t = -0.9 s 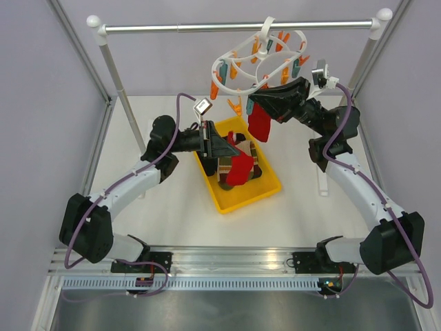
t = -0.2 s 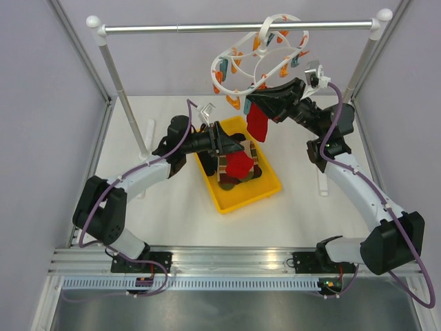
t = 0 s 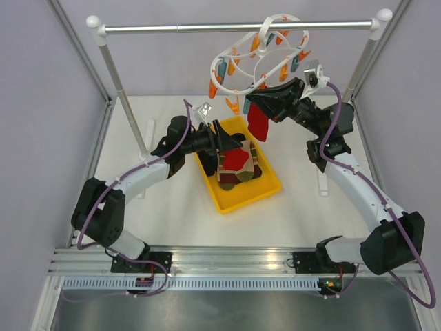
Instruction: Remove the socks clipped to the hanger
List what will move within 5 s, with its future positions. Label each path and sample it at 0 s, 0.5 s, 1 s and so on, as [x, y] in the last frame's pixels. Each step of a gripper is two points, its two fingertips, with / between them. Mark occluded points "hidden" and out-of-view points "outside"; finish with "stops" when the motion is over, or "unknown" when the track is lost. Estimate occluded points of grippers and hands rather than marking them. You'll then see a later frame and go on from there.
red sock: [235, 158] [229, 150] [229, 156] stops
red sock: [258, 119] [256, 123] [257, 121] [256, 123] [257, 122] [260, 122] [262, 127] [259, 130] [257, 132] stops
robot's left gripper: [234, 146]/[242, 144] [225, 134]/[236, 136] [216, 153]/[230, 151] [232, 126]/[243, 131] [243, 118]/[252, 127] [263, 120]/[269, 130] [268, 134]/[268, 134] [264, 143]/[264, 143] [262, 145]/[262, 145] stops
robot's right gripper: [248, 94]/[249, 92] [247, 94]/[248, 92] [247, 94]/[248, 92] [248, 94]/[249, 92] [248, 94]/[249, 92] [248, 93]/[249, 91] [250, 93]/[251, 91] [263, 101]/[273, 91] [270, 103]/[282, 95] [263, 100]/[274, 90] [258, 94]/[268, 83]

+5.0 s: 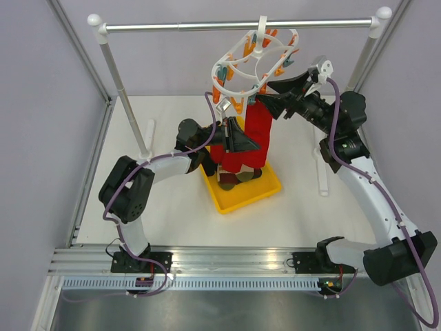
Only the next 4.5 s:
red sock: [256, 134] [256, 135] [254, 140] [240, 162] [233, 165] stops
robot's left gripper: [261, 146]/[261, 146] [261, 147]/[261, 147] [260, 148]/[260, 148] [254, 156]/[254, 156] [234, 169]/[243, 168] [229, 158]/[243, 158] [218, 155]/[234, 156] [209, 160]/[224, 165] [196, 167]/[213, 176] unknown
robot's right gripper: [258, 94]/[268, 83] [254, 87]/[263, 77] [255, 84]/[258, 81] [257, 84]/[260, 81] [256, 85]/[259, 82] [256, 85]/[259, 82] [257, 88]/[266, 80] [263, 126]/[282, 118] [275, 150]/[296, 150] unknown

